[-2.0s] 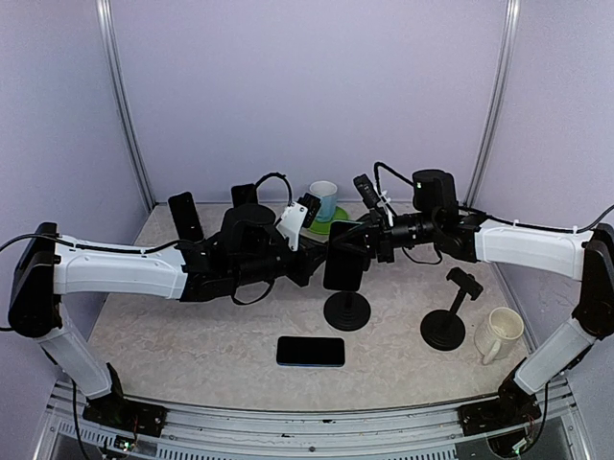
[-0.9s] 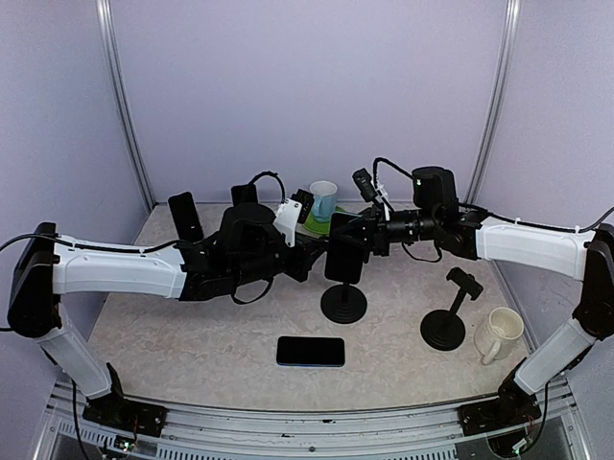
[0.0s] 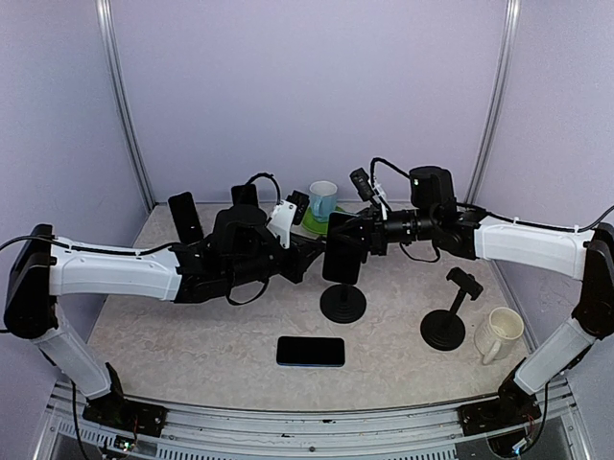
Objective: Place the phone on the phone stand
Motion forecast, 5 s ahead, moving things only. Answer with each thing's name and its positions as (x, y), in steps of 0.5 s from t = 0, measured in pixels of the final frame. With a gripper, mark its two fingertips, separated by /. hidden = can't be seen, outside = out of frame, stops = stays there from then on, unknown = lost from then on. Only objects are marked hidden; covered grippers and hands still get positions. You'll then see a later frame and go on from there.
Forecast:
black phone: (343, 248) (370, 222) (370, 221) (370, 221) (380, 218) (386, 210) (393, 203) stops
black round-base phone stand: (344, 283) (370, 257) (371, 256) (371, 256) (380, 254) (386, 245) (391, 238) stops
robot's left gripper: (318, 245)/(321, 246) (329, 235)/(329, 235) (328, 231)/(335, 234) (320, 242)/(337, 250) (299, 258)/(334, 275) (284, 275)/(320, 294) (276, 281)/(311, 298) (277, 283)/(312, 299) (274, 292)/(309, 309) (270, 294)/(305, 310) (254, 286)/(289, 299)
robot's right gripper: (337, 232)/(338, 231) (362, 208)/(363, 207) (363, 207)/(365, 205) (364, 206)/(365, 205) (373, 202)/(375, 201) (383, 194)/(384, 193) (378, 186)/(384, 181) (385, 184)/(402, 172) (404, 195)/(424, 187) (407, 202)/(421, 199) (407, 206)/(414, 205)

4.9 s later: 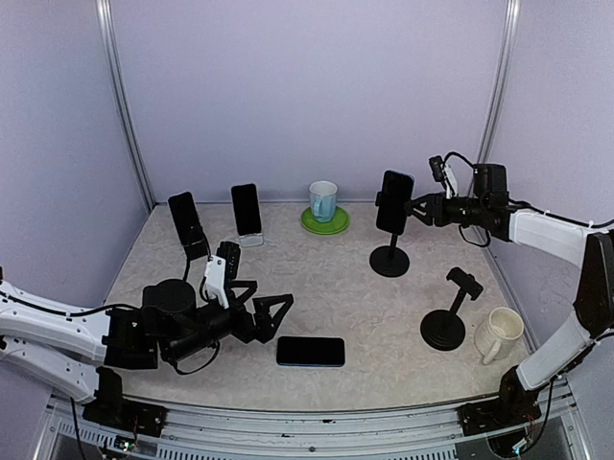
black phone: (394, 202) (393, 202) (390, 194) (390, 179) (393, 169) (396, 172) (399, 178) stops
black round-base phone stand: (391, 238) (391, 237) (390, 231) (388, 216) (390, 204) (394, 206) (397, 211) stops
robot's left gripper: (257, 285)/(292, 299) (241, 279)/(276, 290) (225, 275)/(260, 285) (185, 266)/(216, 269) (185, 277)/(218, 282) (183, 279)/(216, 284) (181, 278)/(214, 282) (179, 278)/(212, 280) (177, 277)/(208, 278) (190, 282)/(224, 286) (201, 284)/(234, 290)
robot's right gripper: (407, 206)/(415, 205) (408, 205)/(412, 205) (404, 195)/(408, 194) (409, 182)/(412, 182) (406, 163)/(408, 162) (412, 168)/(414, 167) (413, 178)/(415, 177) (415, 175)/(420, 173) (416, 169)/(429, 163) (434, 175)/(451, 170) (455, 190)/(476, 187)

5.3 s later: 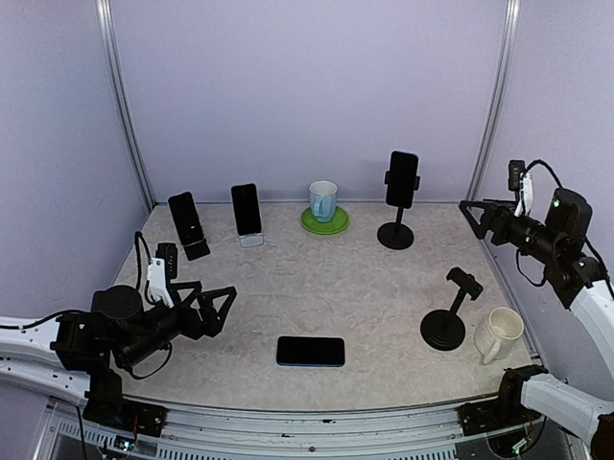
black round-base phone stand: (450, 312) (450, 312) (450, 312) (450, 312) (450, 312) (449, 309) (435, 296) (390, 268) (367, 258) (373, 267) (379, 269)
robot's left gripper: (201, 285)/(234, 291) (206, 286)/(239, 293) (209, 287)/(243, 294) (213, 288)/(248, 295) (216, 287)/(250, 294) (216, 287)/(250, 294) (218, 288)/(251, 295) (221, 291)/(255, 299) stops
robot's right gripper: (461, 204)/(483, 203) (460, 247)/(479, 247) (469, 262)/(485, 266) (466, 278)/(480, 282) (466, 285)/(474, 288) (468, 283)/(473, 284) (457, 256)/(462, 257) (388, 226)/(393, 224) (362, 226)/(367, 224) (371, 239)/(377, 236) (382, 245)/(388, 242)

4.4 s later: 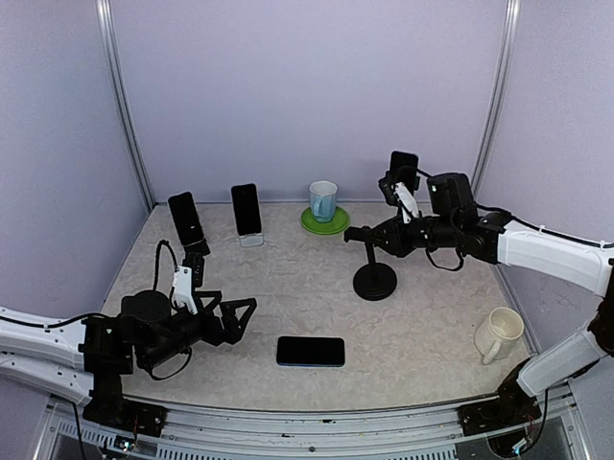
black round-base phone stand: (371, 266) (378, 268) (384, 270) stops
robot's left gripper: (221, 294)/(255, 302) (222, 295)/(255, 302) (221, 296)/(254, 304) (221, 297)/(254, 305) (221, 298)/(253, 305) (216, 296)/(248, 301) (213, 298)/(245, 301) stops
robot's right gripper: (367, 236)/(372, 233) (381, 245)/(387, 242) (384, 246)/(392, 241) (389, 241)/(404, 233) (360, 262)/(377, 237) (321, 335)/(329, 294) (319, 366)/(323, 328) (315, 377)/(319, 341) (315, 373)/(318, 337) (312, 367)/(314, 338) (312, 365)/(314, 339)

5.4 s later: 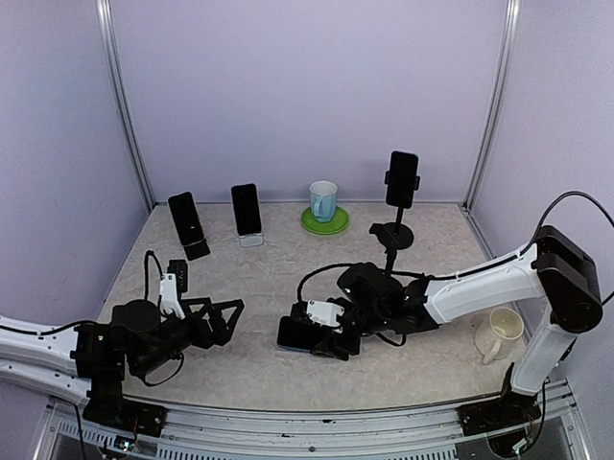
blue-edged black phone: (313, 336) (306, 316) (300, 301) (296, 301) (291, 304) (290, 308) (291, 311) (290, 311) (292, 331) (295, 355) (302, 363)
robot's left gripper: (210, 301)/(242, 303) (226, 307)/(256, 310) (246, 310)/(272, 314) (261, 308)/(276, 312) (264, 303)/(274, 305) (270, 304)/(272, 304) (272, 304)/(273, 304) (270, 306)/(271, 307) (262, 316)/(263, 317) (277, 345)/(278, 347) (285, 354)/(286, 356)
robot's right gripper: (312, 352)/(317, 323) (303, 334)/(313, 303) (298, 318)/(315, 288) (289, 319)/(309, 288) (288, 323)/(309, 292) (287, 330)/(307, 298) (285, 332)/(309, 296) (278, 341)/(304, 293) (303, 337)/(309, 284) (311, 372)/(306, 328) (308, 369)/(303, 339)

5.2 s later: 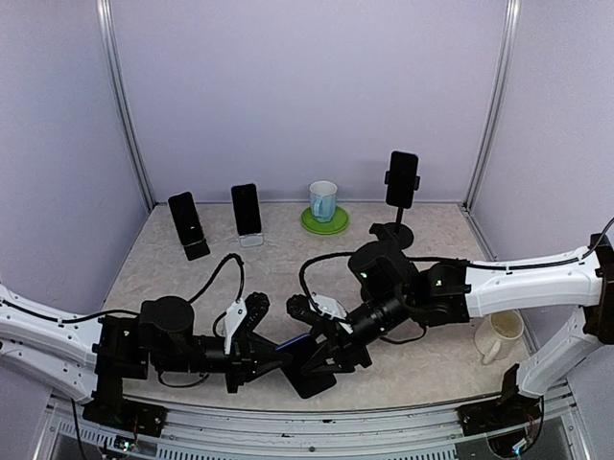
blue-edged black phone: (304, 366) (307, 374) (313, 345) (318, 313) (313, 315) (312, 315) (313, 318) (317, 327) (317, 330) (320, 327) (342, 285)
robot's left gripper: (289, 355)/(290, 357) (291, 362)/(291, 364) (269, 319)/(281, 359) (273, 319)/(288, 356) (282, 326)/(293, 354) (293, 346)/(294, 348) (294, 348)/(294, 350) (298, 359)/(299, 361) (298, 359)/(299, 362) (299, 359)/(299, 362) (276, 313)/(285, 345)
robot's right gripper: (303, 371)/(300, 354) (304, 368)/(304, 365) (313, 342)/(313, 339) (323, 301)/(323, 298) (320, 305)/(319, 302) (316, 305)/(315, 303) (323, 330)/(311, 299) (318, 326)/(309, 303) (313, 330)/(307, 316) (309, 321)/(308, 318) (341, 263)/(341, 260)

